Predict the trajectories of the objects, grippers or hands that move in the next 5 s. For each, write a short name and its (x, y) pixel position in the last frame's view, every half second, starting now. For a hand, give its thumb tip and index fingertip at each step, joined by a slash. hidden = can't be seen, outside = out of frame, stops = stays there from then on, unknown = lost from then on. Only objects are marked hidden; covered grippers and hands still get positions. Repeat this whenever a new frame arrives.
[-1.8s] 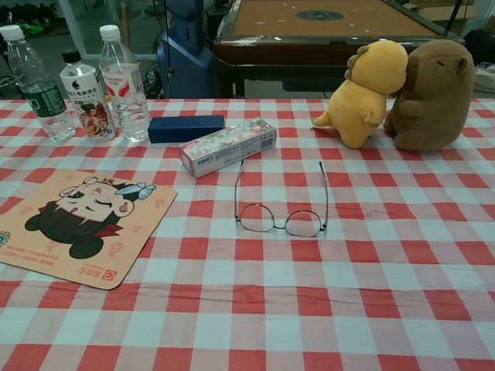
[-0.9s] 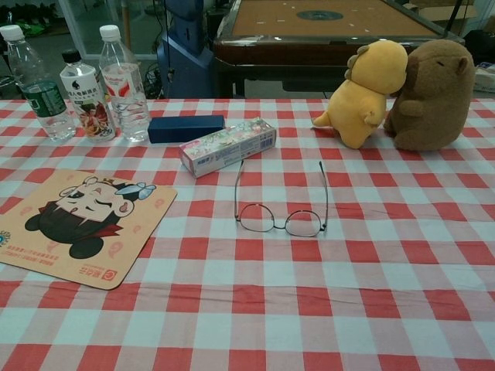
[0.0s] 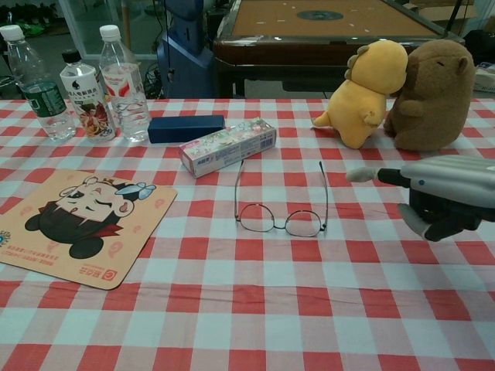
thin-framed eyeglasses: (281, 208) (281, 208) (280, 208) (274, 219) (272, 227) (280, 218) (283, 216) (284, 216) (284, 216) (282, 217) (278, 223)
five-fingered robot hand: (399, 206)/(347, 177) (361, 221)/(313, 195) (346, 247)/(293, 221) (343, 261)/(288, 236) (352, 241)/(302, 217) (346, 208)/(299, 186) (358, 183)/(304, 153) (404, 163)/(344, 124) (407, 168)/(354, 135) (376, 190)/(326, 158) (352, 218)/(302, 187)

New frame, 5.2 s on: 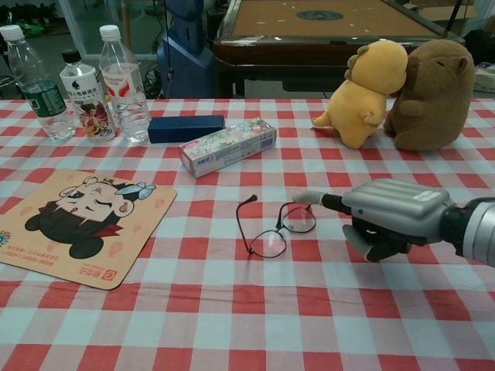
five-fingered robot hand: (344, 227)/(294, 198) (332, 238)/(284, 212) (325, 208)/(270, 176) (318, 211)/(241, 169) (308, 251)/(235, 218) (301, 240)/(239, 211) (314, 228)/(261, 199) (321, 238)/(275, 212) (334, 227)/(286, 198) (357, 192)/(306, 162) outside

